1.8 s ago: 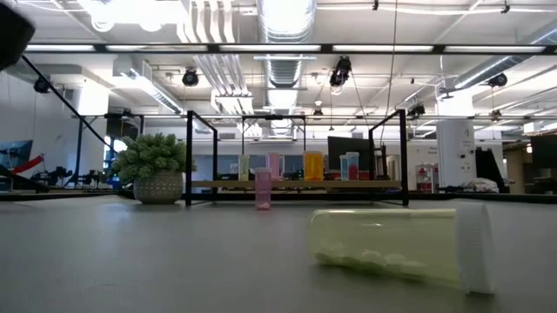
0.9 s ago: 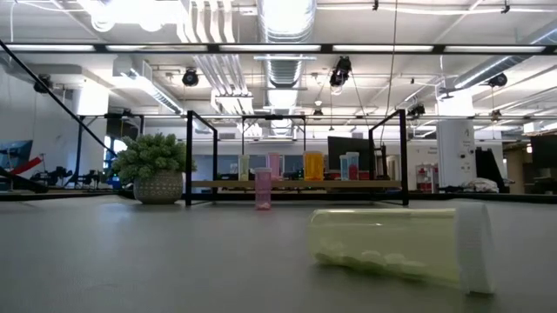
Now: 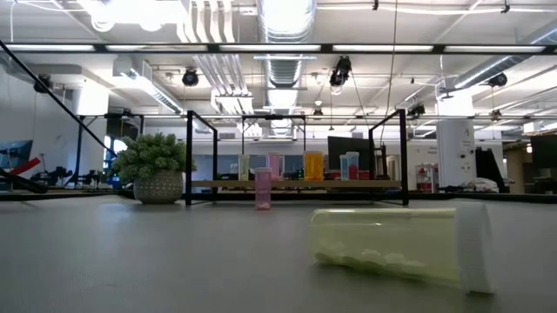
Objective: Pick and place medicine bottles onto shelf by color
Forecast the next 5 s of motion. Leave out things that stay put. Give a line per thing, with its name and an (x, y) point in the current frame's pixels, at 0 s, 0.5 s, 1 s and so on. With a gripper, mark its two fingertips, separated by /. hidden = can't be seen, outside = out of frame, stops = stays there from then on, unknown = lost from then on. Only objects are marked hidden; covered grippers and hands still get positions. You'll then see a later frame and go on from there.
blue bottle with red pills: hidden hidden hidden hidden (340, 9) (341, 36) (343, 81) (344, 126) (349, 150) (357, 160) (357, 163)
robot's left gripper: outside outside outside outside outside outside outside (186, 25)/(186, 2) (199, 41)/(205, 22) (204, 47)/(213, 30) (205, 48)/(213, 32)
robot's right gripper: outside outside outside outside outside (356, 75)/(356, 77) (348, 137)/(354, 137) (340, 137)/(342, 137) (348, 146)/(348, 145) (359, 156)/(357, 155) (358, 161)/(356, 160)

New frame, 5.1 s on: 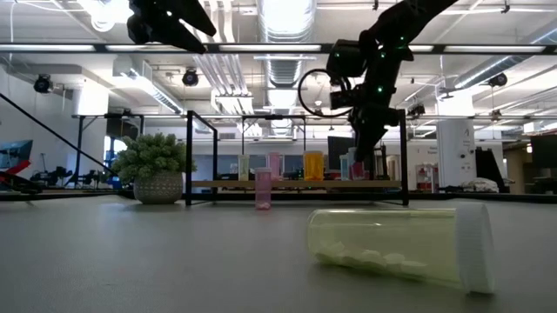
robot's left gripper: (205, 48)/(213, 32) (205, 48)/(214, 32) (206, 47)/(215, 31) (208, 45)/(218, 27) (211, 42)/(220, 24) (211, 43)/(220, 25) (210, 43)/(220, 25) (211, 43)/(219, 24) (210, 44)/(221, 22) (209, 44)/(222, 20) (214, 39)/(226, 13)
robot's right gripper: (358, 161)/(357, 160) (360, 162)/(359, 161) (363, 165)/(361, 164) (363, 165)/(361, 164) (361, 152)/(359, 151) (353, 110)/(354, 113) (407, 30)/(408, 49) outside outside outside outside

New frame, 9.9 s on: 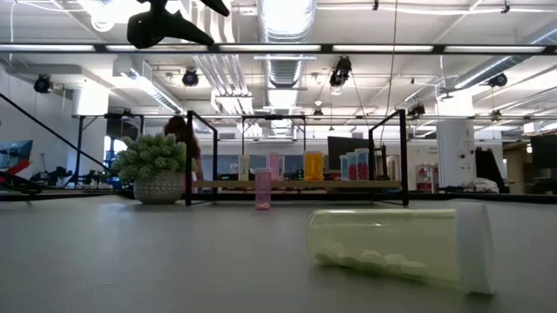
orange pill bottle: hidden (431, 102) (376, 107) (331, 123) (324, 148) (321, 160) (318, 163) stops
robot's left gripper: (213, 39)/(226, 13) (213, 39)/(226, 13) (213, 39)/(225, 13) (213, 39)/(224, 14) (215, 43)/(227, 19) (217, 50)/(230, 31) (218, 46)/(231, 26) (219, 46)/(231, 25) (219, 45)/(231, 24) (217, 42)/(229, 20) (190, 26)/outside
robot's right gripper: outside outside/(523, 87) (344, 86)/(359, 101) (324, 111)/(338, 118) (314, 143)/(326, 145) (316, 157)/(327, 158) (309, 156)/(321, 157) (306, 155)/(318, 156) (303, 137)/(318, 140) (281, 102)/(289, 108) (256, 128)/(264, 132)

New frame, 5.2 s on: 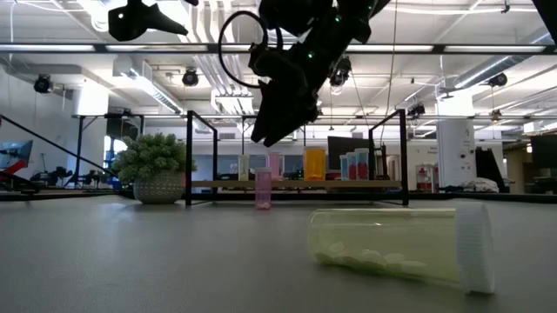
pink pill bottle: (263, 189) (263, 189) (263, 189) (263, 189) (263, 189) (260, 185) (253, 173) (264, 166) (270, 163) stops
robot's left gripper: (188, 28)/(197, 2) (195, 44)/(206, 21) (199, 41)/(210, 17) (199, 41)/(210, 18) stops
robot's right gripper: (255, 140)/(265, 144) (255, 159)/(268, 160) (251, 164)/(264, 165) (255, 175)/(269, 177) (255, 174)/(266, 176) (256, 174)/(262, 176) (241, 150)/(248, 152) (256, 146)/(263, 148) (268, 154)/(274, 156) stops

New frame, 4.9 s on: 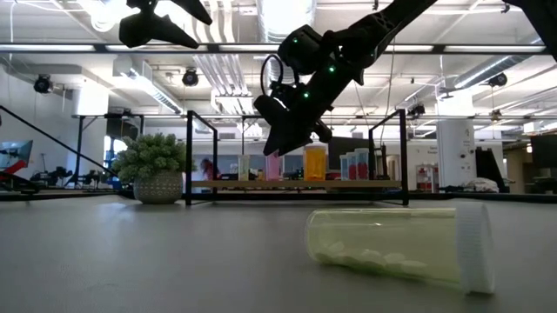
robot's left gripper: (199, 43)/(210, 22) (199, 43)/(210, 22) (198, 44)/(209, 23) (197, 44)/(208, 23) (186, 48)/(195, 26) (178, 47)/(187, 21) (167, 35)/outside outside outside outside outside
robot's right gripper: (267, 154)/(274, 155) (265, 153)/(276, 155) (265, 115)/(276, 118) (292, 89)/(299, 97) (359, 44)/(366, 58) (431, 31)/(428, 56) outside outside/(480, 98) (496, 185)/(467, 185) (421, 279)/(424, 258) (412, 291)/(416, 273)

